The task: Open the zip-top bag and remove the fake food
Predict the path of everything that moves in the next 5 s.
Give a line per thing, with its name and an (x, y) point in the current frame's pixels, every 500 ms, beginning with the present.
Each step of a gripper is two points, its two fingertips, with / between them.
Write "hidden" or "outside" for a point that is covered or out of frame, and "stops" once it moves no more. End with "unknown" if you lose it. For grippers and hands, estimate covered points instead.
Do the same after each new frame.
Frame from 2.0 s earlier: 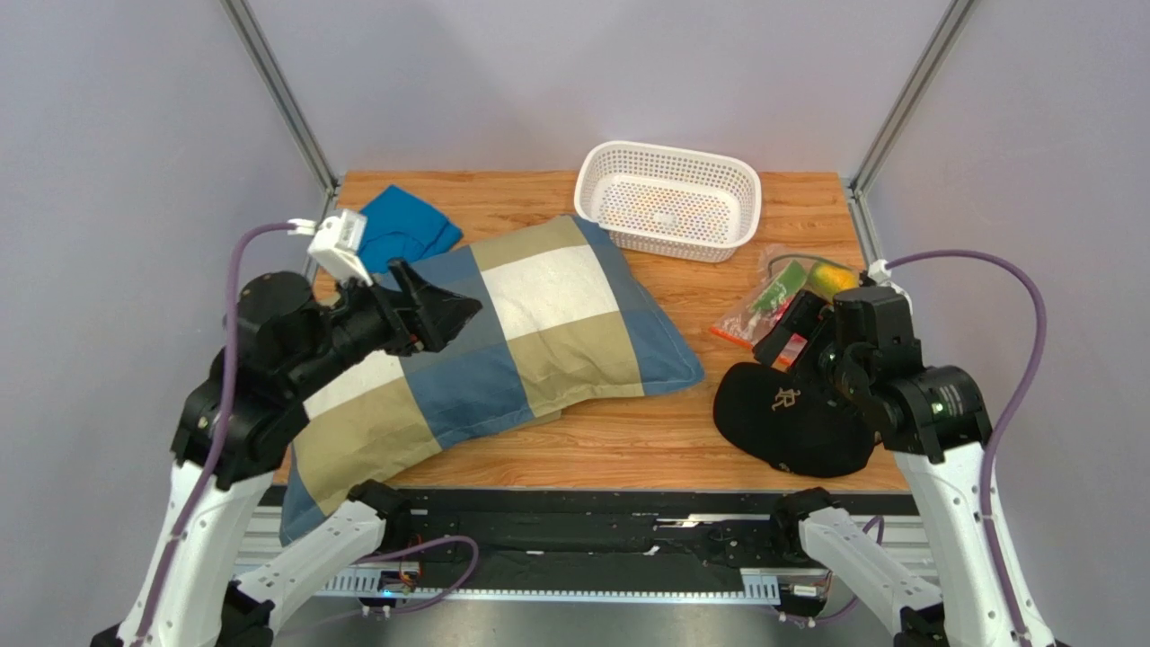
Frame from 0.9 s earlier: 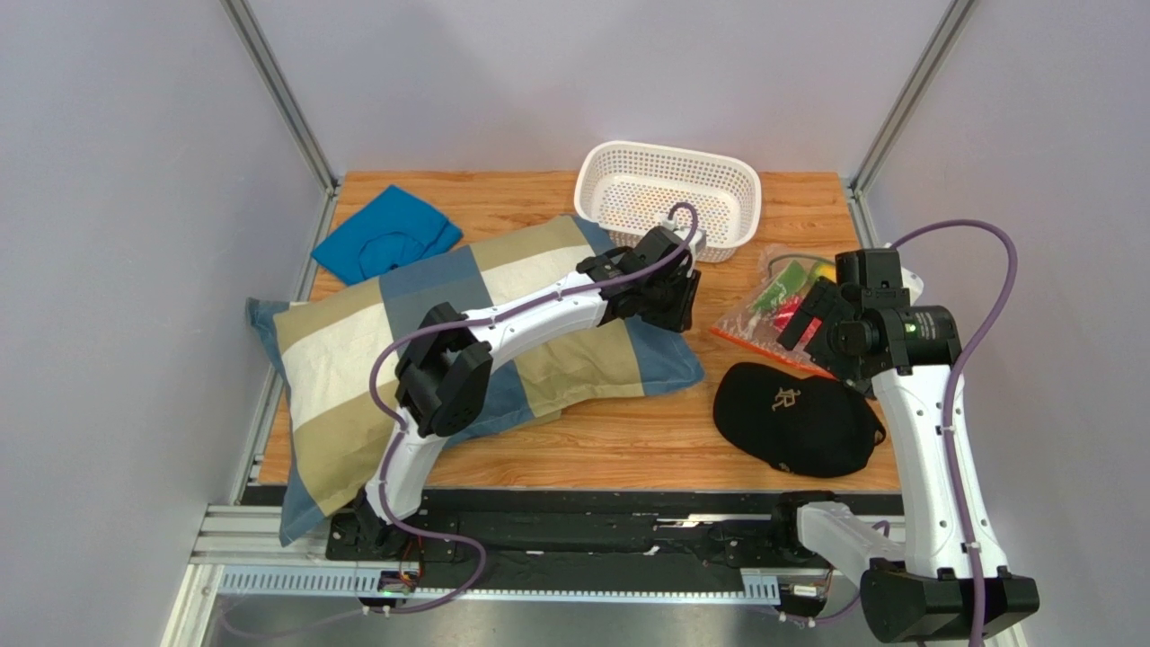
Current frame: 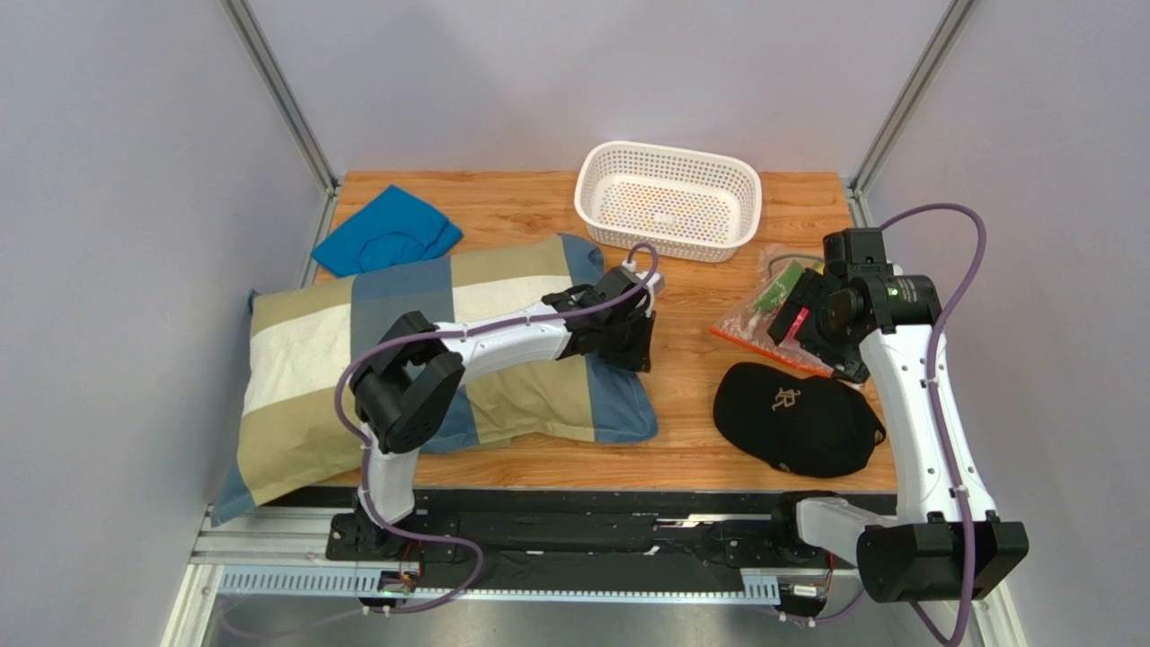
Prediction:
clear zip-top bag: (789, 311) (796, 313) (792, 313) (791, 313) (794, 312) (783, 300) (783, 304) (776, 311) (731, 343) (711, 354) (707, 349)
red fake apple: (791, 320) (796, 318) (796, 322) (796, 322) (796, 319) (780, 306) (776, 313) (769, 316) (731, 349) (712, 362) (706, 355)
fake green onion: (785, 280) (785, 280) (785, 280) (785, 280) (788, 282) (765, 291) (760, 288) (751, 295) (699, 347) (679, 365) (678, 365)
robot's left gripper: (646, 366)/(648, 367) (716, 327)/(750, 338) (700, 334)/(733, 344) (716, 326)/(743, 329) (739, 337)/(739, 337) (749, 289)/(749, 289) (738, 304)/(738, 304) (733, 307)/(733, 307) (694, 297)/(714, 314) (738, 292)/(755, 321) (756, 326)/(756, 326)
robot's right gripper: (782, 342)/(835, 372) (776, 332)/(827, 364) (774, 350)/(826, 382) (775, 346)/(827, 378) (791, 357)/(839, 395) (818, 353)/(854, 401) (838, 311)/(862, 366) (834, 334)/(840, 350) (795, 316)/(795, 316) (783, 321)/(783, 321) (770, 301)/(778, 315)

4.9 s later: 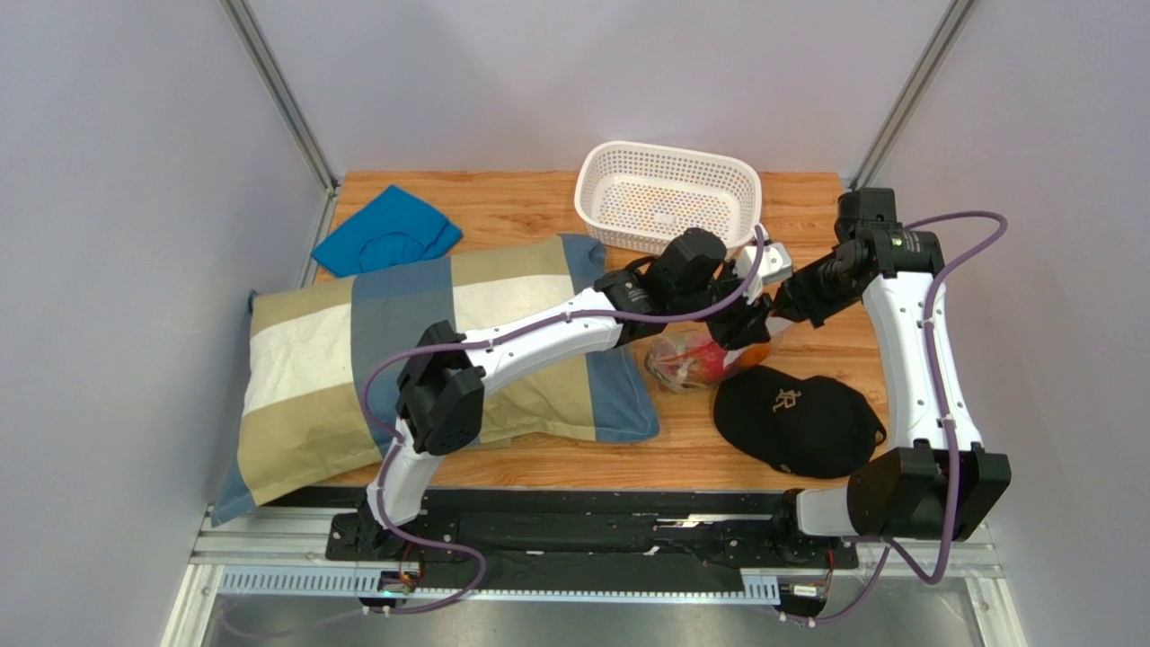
clear zip-top bag: (710, 354) (696, 326) (695, 334) (692, 334) (690, 337) (685, 341) (685, 341) (685, 341) (700, 337) stops
red fake apple: (710, 359) (690, 335) (693, 343) (692, 342) (689, 344) (684, 347) (683, 347) (683, 347) (693, 345) stops
robot's left gripper: (760, 320)/(768, 335) (715, 294)/(715, 294) (721, 308)/(721, 308) (718, 306)/(718, 306) (721, 293)/(727, 303) (762, 278)/(767, 288) (769, 285)/(769, 286) (764, 295)/(764, 295) (698, 306)/(698, 306) (652, 338)/(652, 338) (670, 347)/(670, 347)
robot's right gripper: (774, 309)/(776, 312) (782, 266)/(824, 295) (758, 283)/(783, 279) (755, 287)/(769, 276) (757, 297)/(757, 297) (749, 305)/(749, 305) (748, 307)/(748, 307) (748, 308)/(748, 308) (768, 298)/(768, 298) (751, 270)/(754, 271) (741, 300)/(767, 330)

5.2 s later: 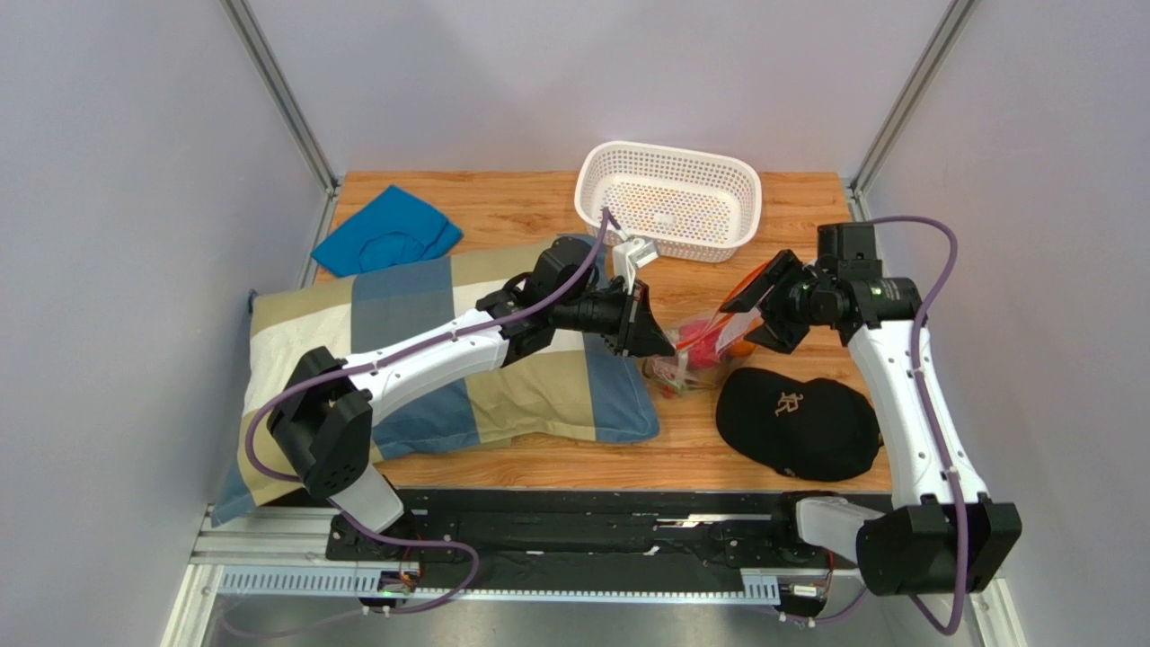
clear zip-top bag: (706, 340) (703, 336) (690, 334) (686, 335) (683, 339) (681, 319) (669, 304) (670, 327) (667, 339) (658, 333) (661, 329)
red fake apple: (697, 343) (701, 343) (686, 341) (681, 341) (679, 345) (671, 329) (663, 317) (672, 335) (669, 339) (662, 335) (664, 329)
fake green onion: (679, 374) (677, 374) (672, 373) (668, 373) (672, 377) (674, 368) (658, 345) (663, 363) (662, 362) (654, 356) (656, 354)
robot's left gripper: (672, 349)/(672, 349) (670, 332)/(685, 342) (690, 306)/(708, 314) (662, 290)/(683, 297) (672, 310)/(693, 319) (668, 312)/(668, 312) (668, 296)/(668, 296) (670, 303)/(670, 303) (662, 309)/(662, 309) (647, 318)/(647, 318) (644, 321)/(644, 321)
robot's right gripper: (726, 309)/(747, 333) (727, 323)/(727, 323) (718, 319)/(718, 319) (712, 320)/(712, 320) (709, 312)/(709, 312) (709, 287)/(710, 287) (710, 268)/(740, 278) (688, 311)/(700, 314) (657, 335)/(694, 344) (646, 339)/(679, 347) (689, 243)/(689, 243)

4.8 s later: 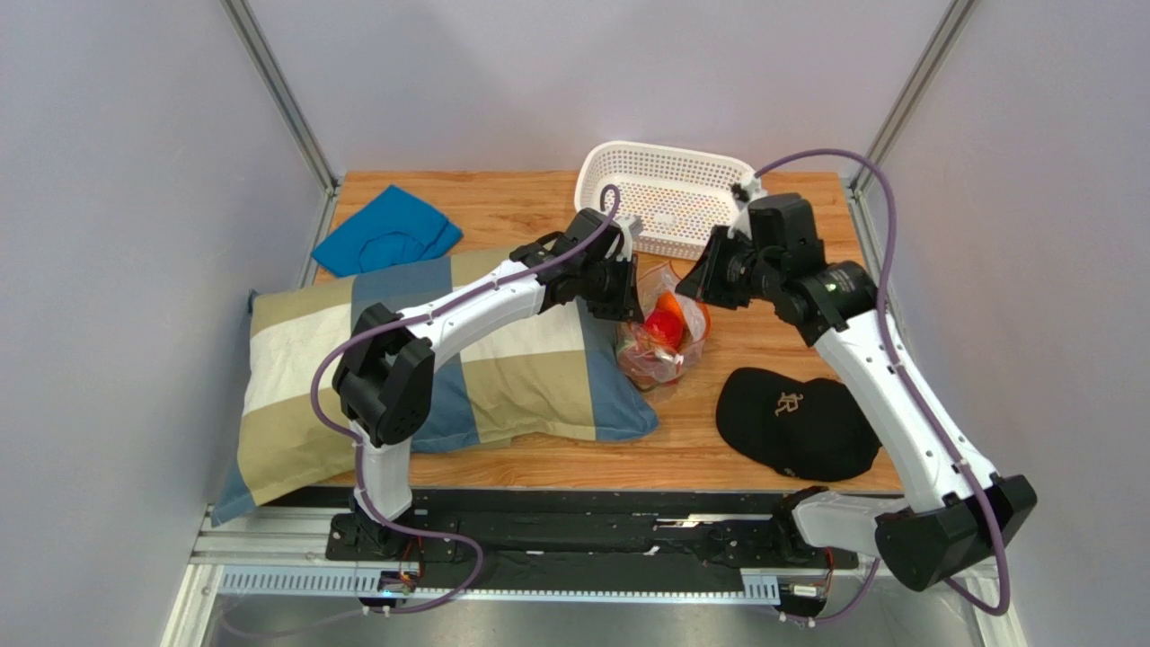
red fake apple: (663, 329) (665, 331) (661, 334) (658, 317) (654, 316) (678, 263) (696, 225) (699, 225) (702, 239) stops
robot's right gripper: (680, 287)/(681, 287) (669, 310)/(676, 313) (644, 324)/(679, 332) (627, 313)/(661, 319) (632, 312)/(660, 317) (661, 314)/(692, 320) (691, 198)/(722, 210) (690, 217)/(724, 228) (691, 247)/(739, 263) (654, 322)/(685, 327) (649, 363)/(672, 366)

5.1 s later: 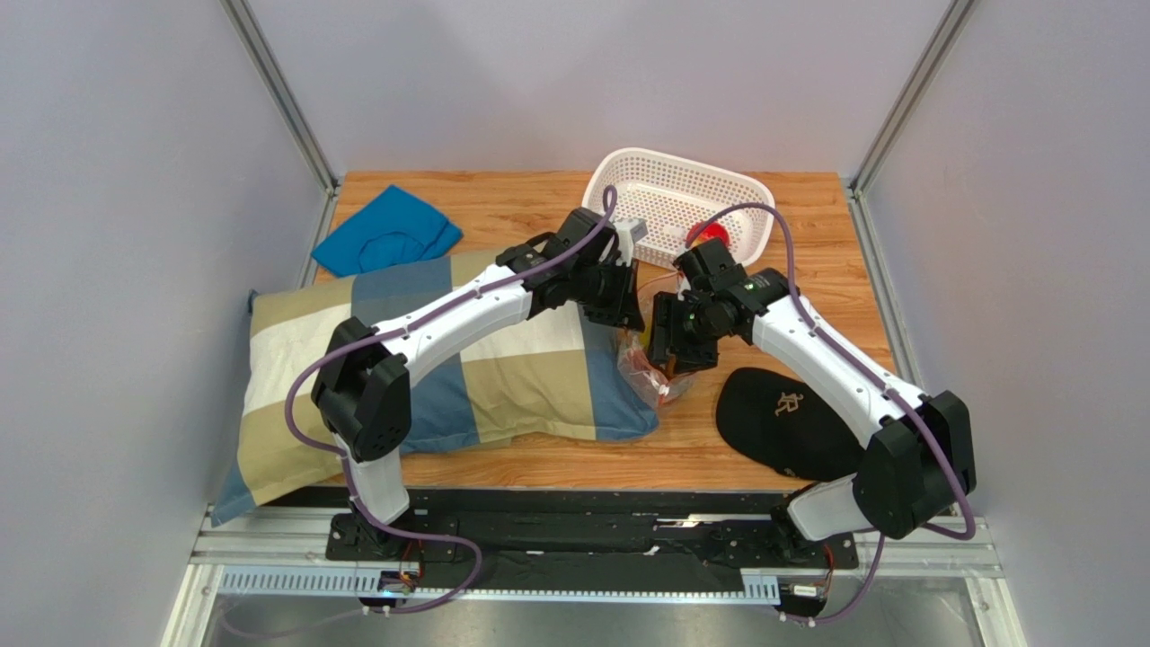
clear zip-top bag: (656, 343) (659, 354) (663, 358) (674, 342) (674, 310) (669, 329) stops
fake green onion: (652, 367) (654, 376) (659, 374) (667, 360) (663, 327) (667, 208) (686, 123) (674, 196) (689, 217) stops
robot's left gripper: (643, 327)/(643, 327) (649, 336)/(649, 336) (652, 346)/(652, 346) (667, 359)/(667, 359) (653, 339)/(653, 339) (650, 340)/(650, 340) (651, 344)/(651, 344) (647, 340)/(647, 340) (649, 340)/(649, 340) (665, 336)/(665, 336) (676, 331)/(676, 331)
robot's right gripper: (647, 366)/(673, 370) (645, 390)/(671, 401) (663, 402)/(664, 403) (667, 357)/(668, 358) (665, 352)/(666, 353) (682, 250)/(682, 250) (685, 173)/(686, 174) (663, 208)/(671, 220) (688, 228)/(721, 252) (680, 347)/(682, 348) (681, 332)/(699, 334)

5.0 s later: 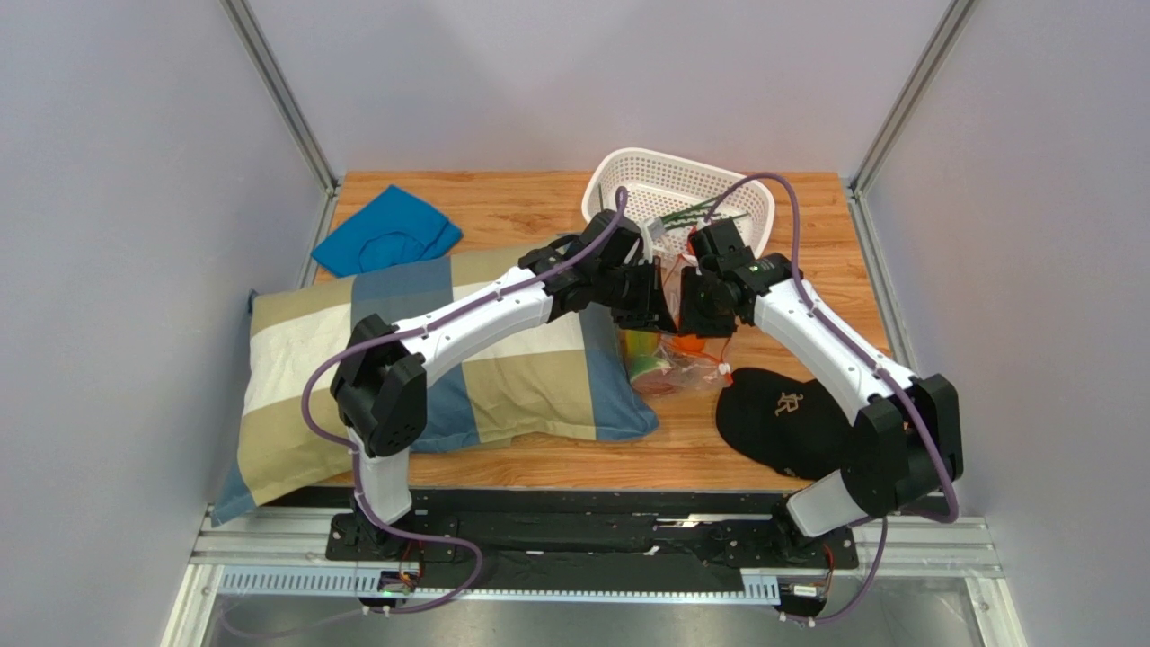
clear zip-top bag: (674, 334) (674, 340) (669, 341) (671, 349) (674, 354) stops
robot's left gripper: (676, 331)/(676, 331) (655, 336)/(655, 336) (646, 342)/(646, 342) (664, 346)/(664, 346) (671, 350)/(671, 350) (665, 356)/(665, 356) (650, 354)/(650, 354) (658, 343)/(658, 343) (660, 337)/(660, 337) (664, 341)/(664, 341) (666, 345)/(666, 345)
robot's right gripper: (681, 332)/(699, 334) (661, 337)/(706, 336) (650, 342)/(693, 341) (652, 309)/(668, 311) (646, 320)/(680, 323) (654, 344)/(698, 346) (653, 344)/(697, 347) (669, 354)/(693, 356) (668, 361)/(701, 363) (665, 369)/(708, 371) (665, 346)/(708, 346)

